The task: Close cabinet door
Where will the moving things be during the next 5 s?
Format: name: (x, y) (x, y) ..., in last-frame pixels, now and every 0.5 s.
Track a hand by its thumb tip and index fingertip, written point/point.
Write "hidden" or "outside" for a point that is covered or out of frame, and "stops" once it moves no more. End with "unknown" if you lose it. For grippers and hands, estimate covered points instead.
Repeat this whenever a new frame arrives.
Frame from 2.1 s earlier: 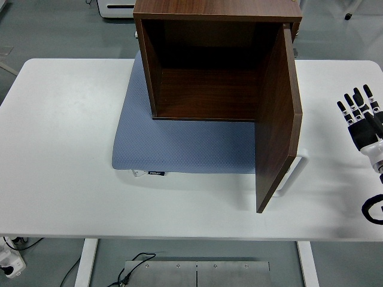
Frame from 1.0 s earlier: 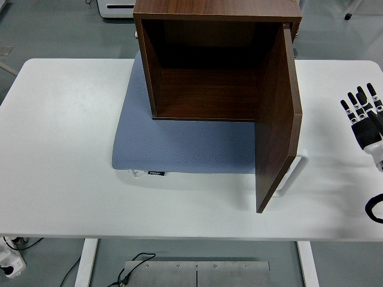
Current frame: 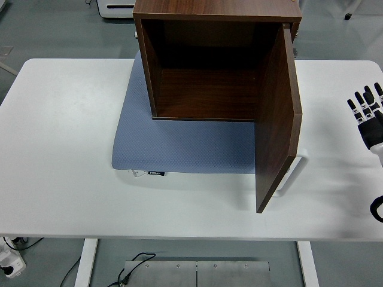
wooden cabinet door with white handle: (277, 117) (277, 117) (277, 117) (277, 117) (277, 117) (277, 117) (275, 117) (271, 117) (262, 116) (251, 113) (246, 110)
black and white robot hand: (366, 93)/(376, 84) (368, 93)/(378, 82) (373, 99)/(382, 83) (374, 118)/(382, 93) (351, 144)/(360, 109) (326, 158)/(331, 119) (305, 167)/(305, 125) (289, 173)/(285, 128) (276, 175)/(270, 129) (264, 176)/(257, 129) (256, 178)/(249, 130)

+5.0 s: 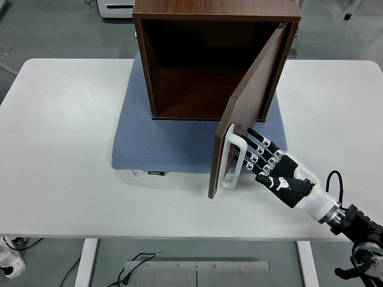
wooden cabinet door with white handle: (246, 111) (240, 106) (234, 101) (227, 96) (222, 90) (216, 86) (213, 84) (212, 80) (211, 77) (211, 72) (211, 69)
black and white robot hand: (257, 178)/(249, 130) (248, 179)/(239, 131) (236, 175)/(226, 127) (224, 168)/(214, 121) (210, 164)/(200, 119) (196, 158)/(185, 114) (192, 149)/(181, 107) (193, 135)/(183, 94) (194, 124)/(186, 87) (196, 105)/(191, 72) (198, 95)/(194, 65)

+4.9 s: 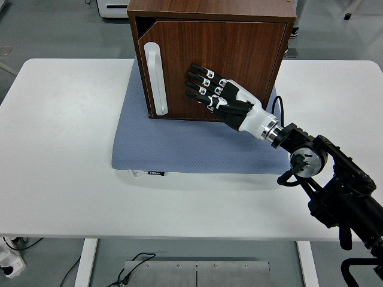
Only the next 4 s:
black and white robot hand: (197, 98)/(192, 66) (202, 85)/(199, 59) (200, 96)/(195, 64) (222, 104)/(217, 67) (260, 112)/(255, 72) (300, 111)/(298, 72) (340, 99)/(342, 69) (341, 97)/(345, 79) (340, 100)/(344, 89)

